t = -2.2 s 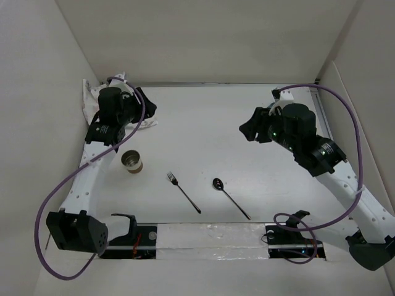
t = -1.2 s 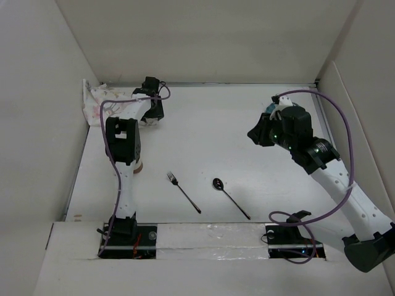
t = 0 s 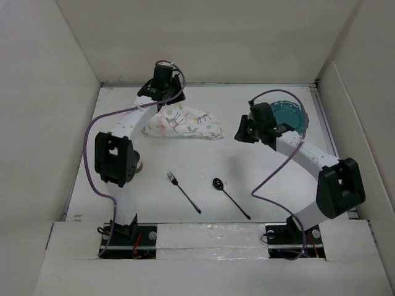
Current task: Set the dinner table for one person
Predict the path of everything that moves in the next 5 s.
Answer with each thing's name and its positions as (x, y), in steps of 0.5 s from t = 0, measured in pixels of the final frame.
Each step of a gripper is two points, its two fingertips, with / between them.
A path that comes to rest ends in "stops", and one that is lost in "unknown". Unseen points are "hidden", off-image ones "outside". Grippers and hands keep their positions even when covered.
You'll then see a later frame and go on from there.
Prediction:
animal-print cloth placemat: (178, 121) (178, 121) (178, 121) (176, 119) (167, 111) (160, 86) (181, 98) (200, 128) (203, 129) (207, 127) (209, 123)
robot's left gripper: (180, 100)/(185, 98) (173, 128)/(182, 125) (174, 128)/(182, 126) (179, 122)/(180, 122) (140, 67)/(141, 66) (121, 11)/(122, 10) (208, 59)/(214, 56) (185, 109)/(199, 107) (148, 130)/(162, 125) (158, 118)/(159, 118) (157, 92)/(172, 90)
robot's right gripper: (235, 138)/(237, 138) (221, 138)/(229, 140) (219, 135)/(220, 135) (216, 130)/(216, 130) (180, 101)/(180, 101) (181, 61)/(181, 61) (243, 109)/(243, 109) (256, 125)/(256, 125) (267, 122)/(267, 122) (264, 122)/(264, 122) (261, 139)/(261, 139)

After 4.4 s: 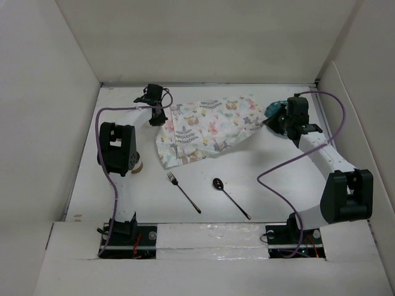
animal-print cloth placemat: (207, 128) (208, 124) (210, 119) (209, 119) (206, 117) (195, 109) (204, 117) (203, 117) (203, 118) (206, 116) (210, 113)
robot's left gripper: (160, 124)/(161, 124) (150, 82)/(157, 80) (146, 117)/(161, 115) (152, 117)/(163, 114) (156, 110)/(157, 110) (144, 77)/(153, 75) (150, 119)/(157, 117) (150, 128)/(161, 125) (151, 128)/(158, 126) (153, 127)/(155, 127) (149, 81)/(150, 80)
robot's right gripper: (264, 122)/(264, 122) (261, 137)/(261, 137) (260, 138)/(260, 138) (257, 137)/(257, 137) (259, 134)/(259, 134) (261, 122)/(261, 122) (264, 120)/(264, 120) (264, 123)/(264, 123) (261, 126)/(261, 126) (258, 122)/(258, 122) (267, 104)/(267, 104)

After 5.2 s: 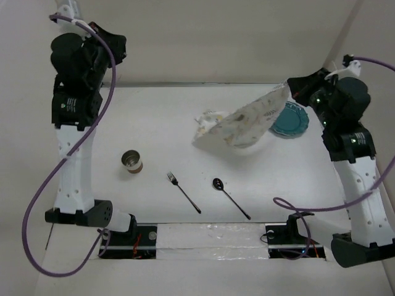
animal-print cloth placemat: (246, 120) (284, 139) (241, 106) (209, 131) (216, 139) (227, 137) (226, 138) (226, 139) (225, 139) (220, 129) (211, 109)
robot's left gripper: (124, 38)/(125, 37) (197, 95)/(200, 94) (170, 89)/(177, 86) (139, 77)/(149, 72) (172, 112)/(174, 112) (174, 149)/(182, 148) (180, 160)/(189, 159) (178, 161)/(188, 160) (185, 159)/(188, 159) (182, 143)/(184, 142) (137, 69)/(139, 68)
robot's right gripper: (291, 78)/(291, 78) (278, 85)/(278, 85) (241, 31)/(241, 31) (272, 88)/(272, 88) (273, 109)/(273, 109) (281, 103)/(281, 103) (276, 106)/(276, 106) (267, 111)/(267, 111) (263, 112)/(263, 112) (272, 109)/(272, 109) (297, 82)/(297, 82)

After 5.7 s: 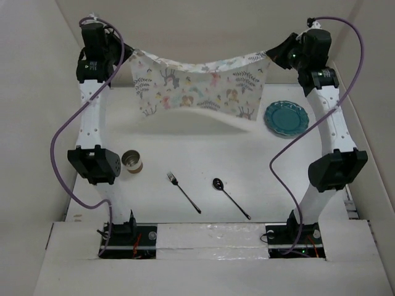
animal-print cloth placemat: (199, 84) (201, 107) (203, 123) (204, 126) (203, 127) (205, 130) stops
teal plate: (286, 118) (286, 118) (286, 118) (286, 118) (286, 118) (286, 118) (286, 118) (286, 118) (287, 116) (288, 113) (281, 96)
robot's left gripper: (131, 50)/(132, 48) (138, 107)/(139, 106) (142, 145)/(143, 145) (142, 149)/(143, 149) (141, 152)/(142, 151) (138, 141)/(142, 139) (150, 106)/(153, 105) (180, 108)/(186, 108) (177, 115)/(184, 114) (173, 107)/(180, 107) (170, 97)/(177, 97)
robot's right gripper: (268, 51)/(268, 51) (261, 110)/(261, 110) (260, 143)/(260, 143) (264, 150)/(264, 150) (264, 148)/(264, 148) (265, 150)/(267, 151) (269, 139)/(277, 144) (293, 127)/(296, 139) (289, 129)/(289, 138) (290, 125)/(290, 125) (290, 110)/(290, 110)

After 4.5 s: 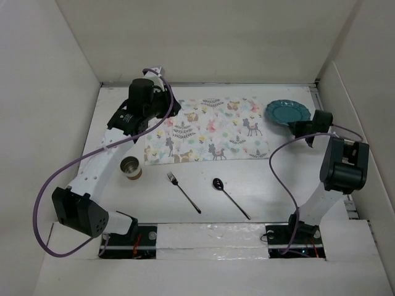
teal plate: (288, 113) (281, 95) (208, 112) (203, 121) (204, 124) stops
metal cup with brown base: (131, 168) (131, 168) (131, 168) (131, 168) (131, 168) (131, 168) (131, 168) (134, 167) (139, 168) (139, 167) (166, 142)
robot's left gripper: (173, 106)/(179, 106) (170, 97)/(177, 96) (164, 101)/(172, 100) (159, 103)/(168, 102) (158, 103)/(167, 103) (153, 84)/(154, 83) (122, 110)/(133, 105) (102, 121)/(115, 116) (102, 122)/(115, 117) (108, 124)/(121, 118) (107, 124)/(120, 119)
robot's right gripper: (290, 124)/(290, 124) (285, 108)/(285, 108) (222, 120)/(222, 120) (216, 128)/(216, 128) (216, 130)/(222, 137) (229, 129)/(229, 129) (143, 150)/(149, 148) (133, 163)/(141, 160) (131, 163)/(139, 161) (136, 157)/(145, 155) (145, 166)/(145, 166)

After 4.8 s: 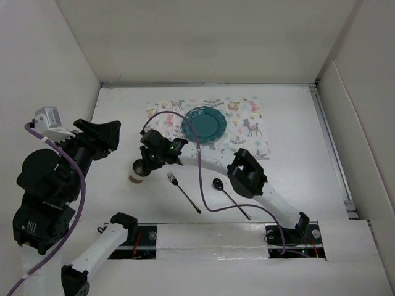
metal cup with brown base: (139, 171) (195, 110) (246, 89) (249, 100) (248, 103) stops
dark metal spoon: (230, 197) (230, 197) (230, 197) (230, 197) (230, 197) (230, 197) (230, 197) (230, 197) (230, 198) (230, 176) (233, 139)
robot's left gripper: (107, 124)/(120, 119) (115, 124)/(128, 119) (147, 119)/(153, 117) (159, 116)/(164, 114) (160, 115)/(165, 113) (161, 115)/(166, 114) (168, 104)/(169, 103) (167, 100)/(170, 99) (162, 101)/(165, 101) (161, 103)/(164, 103) (163, 108)/(165, 107)
robot's right gripper: (145, 170)/(146, 169) (164, 128)/(165, 128) (255, 93)/(255, 93) (256, 104)/(256, 104) (256, 105)/(257, 106) (251, 100)/(258, 104) (262, 101)/(262, 101) (233, 187)/(243, 187) (227, 198)/(235, 196) (229, 192)/(229, 192) (233, 128)/(233, 128)

